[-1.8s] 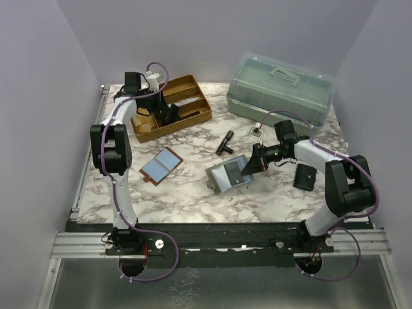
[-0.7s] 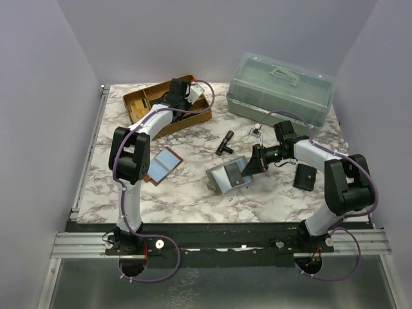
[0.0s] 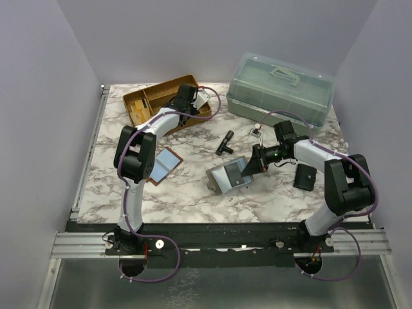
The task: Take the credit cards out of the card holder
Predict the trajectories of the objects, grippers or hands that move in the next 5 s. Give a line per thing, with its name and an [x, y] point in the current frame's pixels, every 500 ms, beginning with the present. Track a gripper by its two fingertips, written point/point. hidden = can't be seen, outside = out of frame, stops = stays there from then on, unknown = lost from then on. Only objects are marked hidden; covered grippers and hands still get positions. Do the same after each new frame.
grey card holder with clear sleeves: [229, 174] [230, 175] [231, 176] [232, 179] [231, 182] [231, 183] [232, 181] [233, 168] [233, 171] [233, 177] [232, 179]
robot's left gripper: [179, 114]/[181, 116] [176, 107]/[187, 108] [221, 170]/[230, 168] [224, 174]/[232, 171] [225, 175]/[232, 171] [224, 177]/[231, 174] [225, 178]/[231, 174] [219, 174]/[226, 171] [219, 174]/[226, 170] [220, 176]/[226, 172] [223, 174]/[229, 170]
robot's right gripper: [242, 174]/[242, 174] [242, 174]/[242, 174] [242, 175]/[243, 175] [241, 177]/[242, 177] [241, 177]/[242, 177] [239, 179]/[241, 178] [240, 179]/[240, 179] [244, 163]/[244, 163] [239, 172]/[239, 172] stops

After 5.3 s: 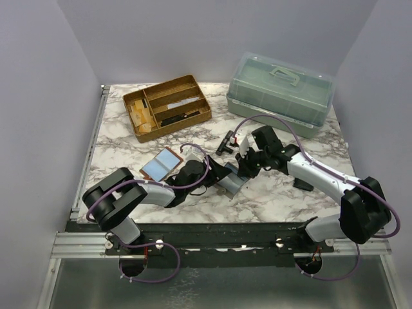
grey card holder with clear sleeves: [232, 179] [233, 177] [235, 173] [236, 170] [240, 165] [243, 162] stops
second black credit card: hidden hidden [231, 177] [230, 174] [232, 170] stops
robot's left gripper: [223, 175]/[230, 170] [222, 176]/[229, 172] [217, 179]/[224, 175] [214, 177]/[221, 174] [213, 175]/[224, 175] [216, 166]/[223, 166] [222, 165]/[228, 163] stops
robot's right gripper: [238, 174]/[238, 173] [240, 173]/[240, 172] [242, 169]/[243, 169] [247, 164]/[247, 164] [254, 158]/[254, 158] stops

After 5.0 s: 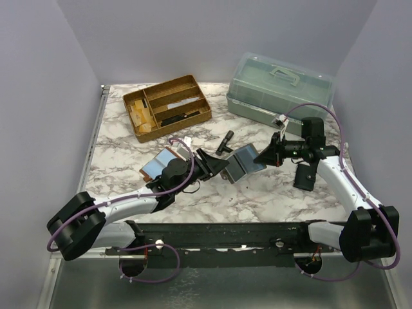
grey card holder with clear sleeves: [243, 163] [243, 163] [244, 162] [244, 162] [241, 164] [240, 169] [245, 172] [246, 168] [249, 168] [253, 173] [253, 173]
second black credit card: [234, 168] [234, 167] [236, 167] [236, 167] [235, 169] [236, 173] [240, 176] [243, 173] [247, 172] [250, 176] [250, 177]
robot's left gripper: [223, 164]/[228, 162] [226, 166]/[231, 164] [231, 164]/[235, 163] [233, 166]/[237, 165] [231, 166]/[231, 166] [239, 168]/[239, 168] [239, 174]/[239, 174] [241, 170]/[241, 170] [245, 171]/[245, 171] stops
robot's right gripper: [255, 159]/[255, 159] [255, 159]/[255, 159] [255, 159]/[255, 158] [255, 159]/[255, 158] [255, 159]/[256, 158] [255, 162]/[259, 151] [252, 171]/[252, 165] [251, 172]/[251, 167] [252, 173]/[250, 169] stops

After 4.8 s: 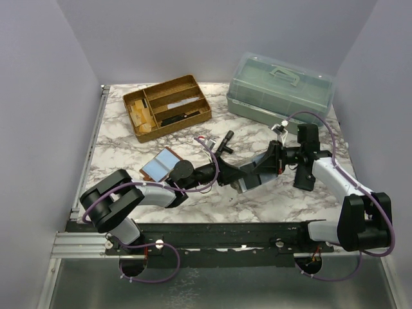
grey card holder with clear sleeves: [253, 173] [252, 174] [251, 174] [244, 174] [230, 181] [224, 187] stops
robot's left gripper: [247, 172]/[247, 172] [246, 172]/[246, 172] [244, 173]/[244, 173] [238, 174]/[238, 174] [228, 178]/[228, 178] [220, 183]/[220, 183] [209, 188]/[211, 186] [192, 176]/[201, 173] [212, 169]/[222, 172] [219, 171]/[228, 175] [222, 169]/[231, 174]

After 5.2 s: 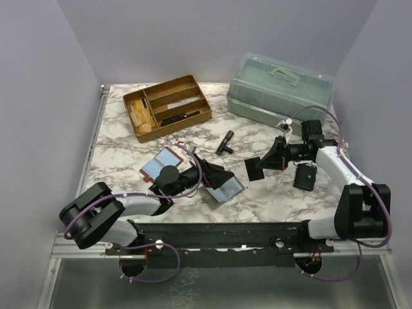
second black credit card: [254, 169] [254, 169] [254, 169] [254, 170] [244, 166] hidden hidden hidden hidden hidden hidden
robot's left gripper: [224, 168]/[234, 173] [232, 171]/[242, 179] [245, 171]/[252, 175] [255, 176]/[255, 176] [248, 174]/[248, 174] [226, 159]/[226, 159] [192, 145]/[192, 145] [172, 119]/[172, 119] [171, 118]/[171, 118] [173, 119]/[174, 119] [171, 110]/[174, 114]
robot's right gripper: [256, 165]/[256, 165] [256, 165]/[256, 165] [256, 165]/[256, 165] [256, 166]/[256, 165] [257, 168]/[256, 162] [259, 165]/[261, 158] stops

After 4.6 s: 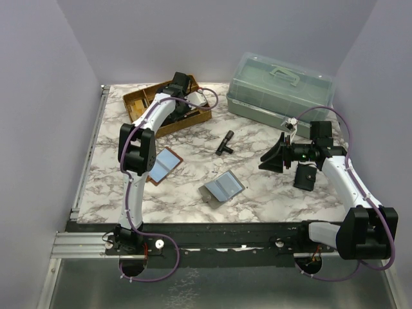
grey card holder with clear sleeves: [222, 189] [222, 189] [222, 189] [222, 189] [222, 189] [223, 189] [223, 189] [223, 192] [217, 197] [214, 199] [213, 199]
robot's left gripper: [174, 118]/[174, 118] [170, 105]/[173, 109] [168, 110]/[183, 111] [209, 181]/[219, 180] [219, 181]/[222, 180] [214, 190]/[215, 189] [214, 190]/[215, 189] [214, 191]/[215, 190] [211, 193]/[219, 189] stops
robot's right gripper: [259, 166]/[261, 158] [259, 166]/[261, 158] [259, 168]/[261, 161] [243, 178]/[245, 174] [238, 182]/[238, 182] [237, 181]/[237, 180] [235, 182]/[235, 182] [228, 188]/[230, 185] [226, 194]/[228, 190] [223, 197]/[226, 194] [222, 198]/[223, 197]

